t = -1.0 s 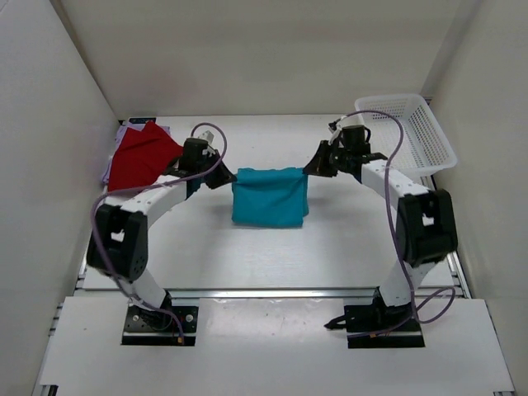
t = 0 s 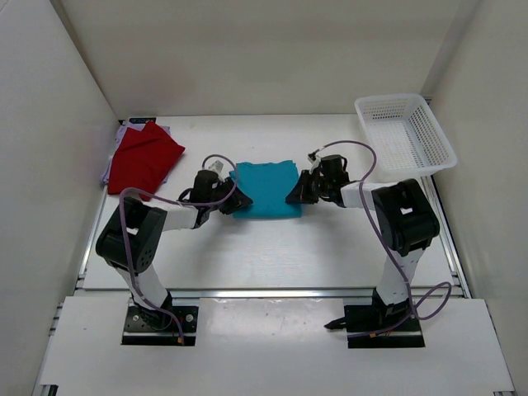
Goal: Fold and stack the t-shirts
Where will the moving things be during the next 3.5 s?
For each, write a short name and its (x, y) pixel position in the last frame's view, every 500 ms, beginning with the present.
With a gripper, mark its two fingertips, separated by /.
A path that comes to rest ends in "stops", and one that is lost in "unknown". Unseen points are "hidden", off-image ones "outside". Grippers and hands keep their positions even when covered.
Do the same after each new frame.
teal t-shirt: (266, 191) (265, 192) (265, 192) (282, 170) (197, 143) (158, 153) stops
robot's left gripper: (247, 203)/(252, 201) (230, 209)/(242, 201) (231, 196)/(246, 187) (265, 166)/(265, 166) (171, 119)/(175, 113) (120, 180)/(125, 158) (197, 177)/(217, 168) (200, 216)/(221, 209)
robot's right gripper: (285, 199)/(287, 199) (289, 199)/(291, 199) (290, 193)/(296, 195) (297, 214)/(302, 215) (299, 231)/(303, 232) (289, 239)/(306, 241) (289, 242)/(309, 240) (287, 247)/(306, 244)

